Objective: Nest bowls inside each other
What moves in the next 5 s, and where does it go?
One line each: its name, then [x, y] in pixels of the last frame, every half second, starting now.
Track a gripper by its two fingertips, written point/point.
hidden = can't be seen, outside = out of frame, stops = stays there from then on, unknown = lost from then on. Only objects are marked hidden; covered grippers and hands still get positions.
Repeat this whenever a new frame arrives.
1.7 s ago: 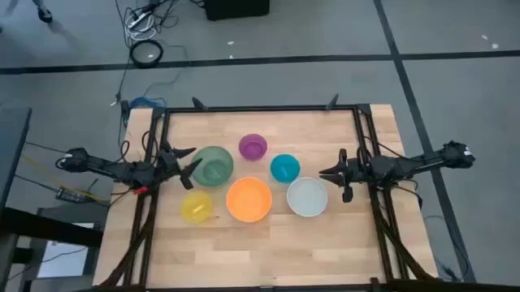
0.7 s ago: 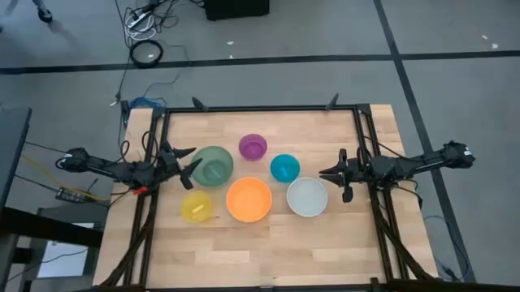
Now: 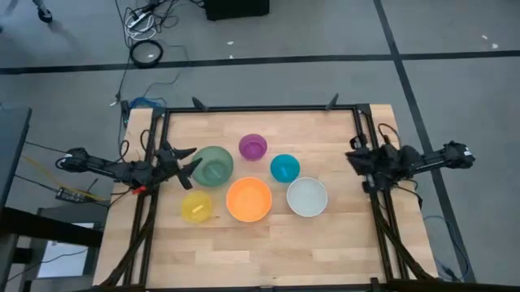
orange bowl: [249, 200] [249, 200] [249, 200] [249, 200] [249, 200] [249, 200] [249, 200] [249, 200] [246, 198] [236, 189] [221, 176]
robot's left gripper: [196, 149]/[201, 159] [185, 137]/[187, 144] [175, 128]/[179, 133] [176, 128]/[179, 133] [185, 134]/[189, 140] [194, 142]/[199, 152] [201, 150]/[205, 159] [200, 150]/[205, 160] [200, 149]/[204, 159] [201, 142]/[207, 151] [203, 128]/[210, 138]
robot's right gripper: [349, 159]/[348, 155] [361, 170]/[360, 166] [343, 137]/[344, 134] [308, 129]/[309, 126] [279, 130]/[280, 127] [267, 160]/[269, 155] [260, 185]/[263, 178] [259, 189]/[263, 182] [257, 183]/[257, 182] [236, 160]/[236, 160] [222, 146]/[222, 146]

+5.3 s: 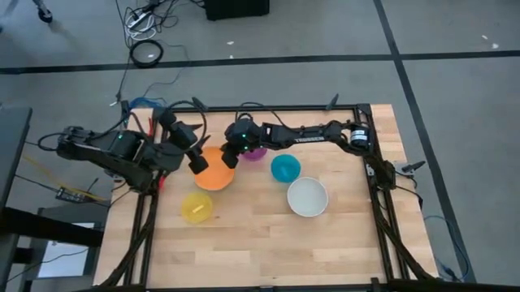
white bowl: [307, 197] [307, 197] [307, 197] [307, 197] [294, 194] [281, 190] [228, 170] [217, 167] stops
robot's left gripper: [202, 125]/[209, 135] [196, 129]/[202, 139] [192, 143]/[198, 153] [192, 147]/[198, 157] [192, 146]/[198, 156] [192, 143]/[198, 154] [193, 139]/[200, 149] [193, 139]/[200, 149] [193, 139]/[200, 149] [192, 139]/[199, 149] [194, 145]/[201, 154]
robot's right gripper: [220, 150]/[221, 148] [250, 148]/[253, 141] [311, 169]/[316, 162] [318, 187]/[323, 182] [314, 187]/[317, 185] [294, 180]/[294, 180] [231, 155]/[231, 155] [221, 154]/[221, 154] [223, 157]/[227, 150] [246, 147]/[250, 140] [255, 156]/[258, 149]

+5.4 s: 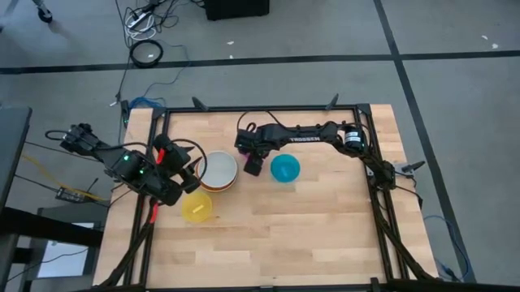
purple bowl: [253, 147] [253, 147] [253, 147] hidden [223, 165] [220, 167] [219, 169] stops
robot's right gripper: [254, 161]/[257, 154] [253, 159]/[255, 155] [253, 166]/[253, 166] [250, 169]/[250, 169] [217, 178]/[217, 178] [215, 181]/[215, 181] [217, 183]/[219, 177] [265, 175]/[267, 168] [275, 177]/[278, 170] [279, 182]/[282, 176] [282, 178]/[282, 177]

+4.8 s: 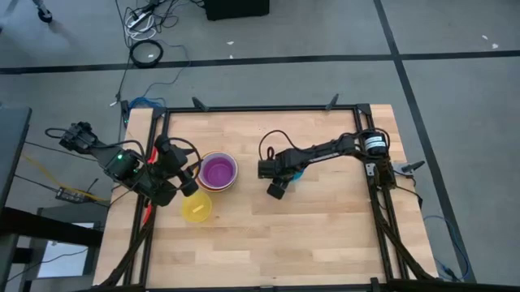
blue bowl: [288, 168] [270, 163] [229, 161] [223, 164] [216, 170] stops
yellow bowl: [197, 207] [197, 207] [197, 207] [197, 207] [197, 207] [197, 207] [197, 207] [197, 207] [198, 207] [204, 192] [213, 168]
robot's left gripper: [197, 150]/[203, 159] [196, 146]/[202, 155] [196, 145]/[203, 155] [196, 145]/[203, 155] [196, 146]/[203, 155] [177, 188]/[182, 197] [180, 196]/[188, 202] [181, 197]/[189, 202] [188, 200]/[189, 201] [192, 176]/[192, 176] [208, 155]/[208, 155]
robot's right gripper: [281, 182]/[283, 176] [262, 176]/[262, 176] [223, 178]/[223, 178] [217, 178]/[217, 177] [218, 181]/[219, 175] [264, 163]/[266, 156] [289, 157]/[292, 150] stops

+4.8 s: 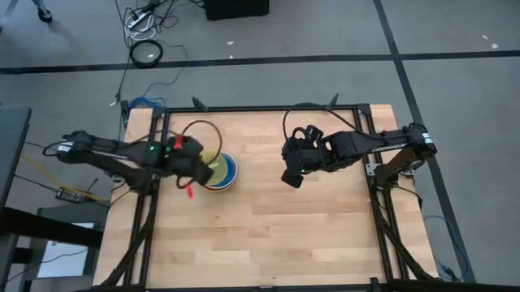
robot's left gripper: [202, 156]/[202, 156] [207, 155]/[208, 156] [209, 159]/[214, 164] [213, 153]/[219, 158] [202, 156]/[208, 161] [212, 144]/[218, 150] [216, 130]/[221, 138] [174, 101]/[178, 111] [159, 119]/[161, 127] [186, 142]/[188, 150] [199, 153]/[201, 161]
robot's right gripper: [286, 157]/[289, 151] [287, 158]/[290, 151] [289, 160]/[292, 154] [289, 159]/[292, 153] [286, 159]/[289, 153] [286, 158]/[289, 152] [275, 162]/[277, 155] [268, 154]/[265, 146] [337, 153]/[334, 145] [335, 166]/[333, 159] [324, 175]/[323, 169]

